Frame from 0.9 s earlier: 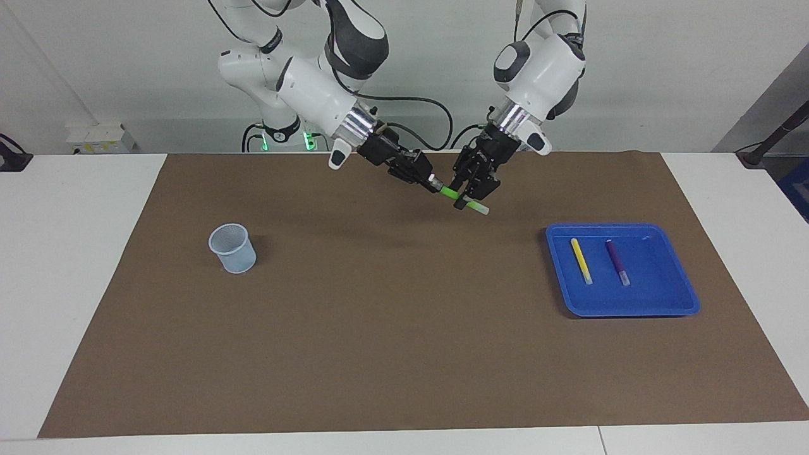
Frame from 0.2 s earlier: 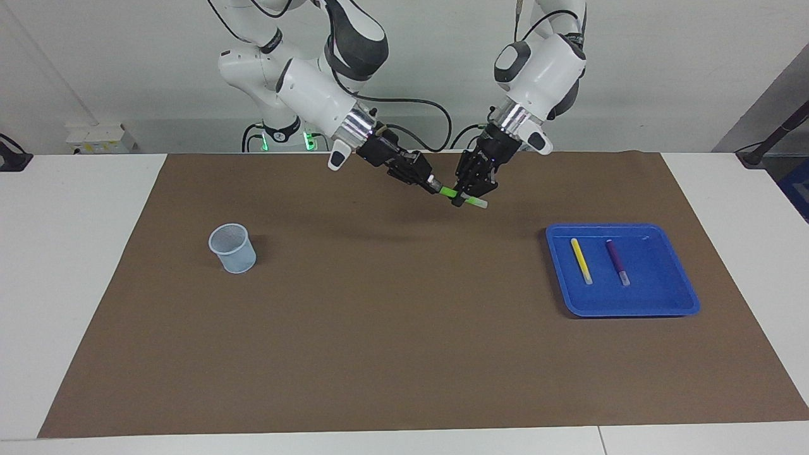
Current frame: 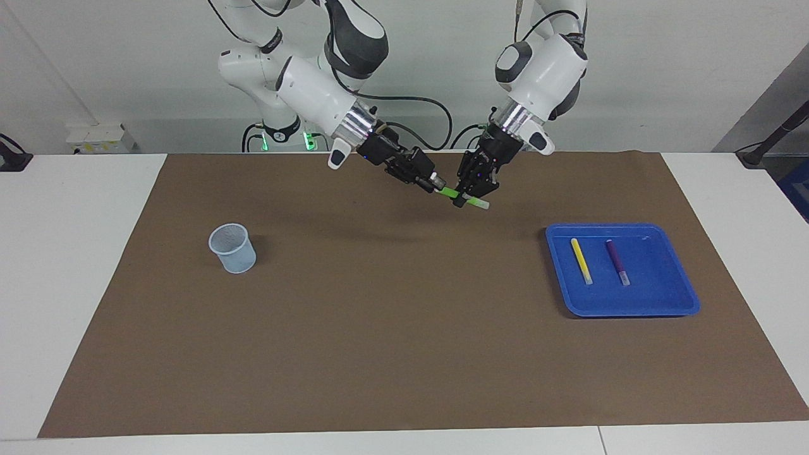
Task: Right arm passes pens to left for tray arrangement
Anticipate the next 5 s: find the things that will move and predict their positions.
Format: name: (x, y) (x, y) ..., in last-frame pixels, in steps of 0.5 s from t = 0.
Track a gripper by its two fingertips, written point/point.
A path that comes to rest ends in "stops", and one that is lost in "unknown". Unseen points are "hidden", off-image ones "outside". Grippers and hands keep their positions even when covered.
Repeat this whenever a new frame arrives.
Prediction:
green pen: (463, 197) (497, 197) (539, 192) (581, 192) (610, 212) (626, 232) (634, 247) (638, 254) stops
robot's left gripper: (457, 205)/(454, 201) (487, 206)/(487, 202) (532, 196)/(536, 194) (574, 194)/(579, 193) (604, 212)/(609, 212) (617, 231)/(623, 231) (625, 246)/(631, 246) (633, 255)/(639, 255) (624, 256)/(651, 255) (631, 252)/(662, 251) (636, 240)/(669, 238)
robot's right gripper: (435, 190)/(443, 188) (417, 189)/(439, 183) (353, 204)/(386, 191) (271, 219)/(307, 203) (230, 223)/(268, 208) (212, 219)/(253, 205) (205, 219)/(250, 207) (173, 222)/(220, 212) (173, 216)/(222, 206) (184, 208)/(233, 199) (176, 184)/(226, 178)

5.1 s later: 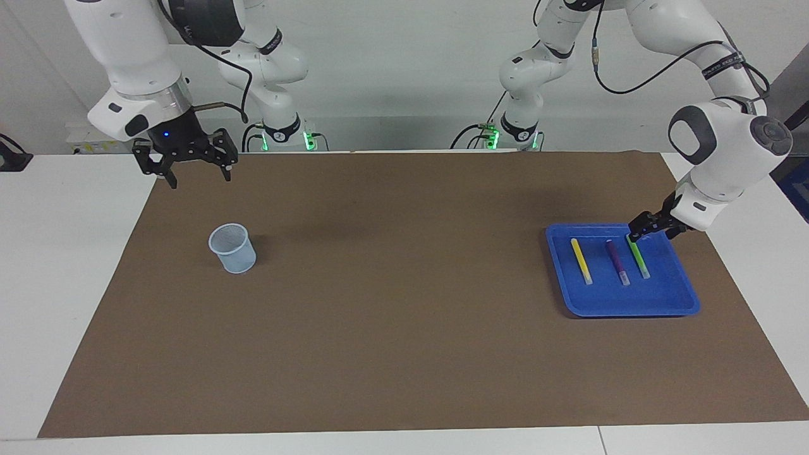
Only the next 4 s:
robot's left gripper: (634, 239)/(668, 236) (619, 233)/(655, 230) (608, 217)/(647, 215) (592, 180)/(633, 179) (593, 161)/(633, 159) (592, 159)/(633, 157) (592, 159)/(633, 157) (598, 163)/(639, 161) (599, 164)/(639, 163)
robot's right gripper: (177, 185)/(227, 179) (184, 195)/(231, 189) (181, 198)/(228, 192) (176, 198)/(224, 192) (169, 198)/(217, 193) (177, 198)/(225, 192) (176, 197)/(224, 192) (169, 185)/(219, 179) (171, 187)/(220, 181)

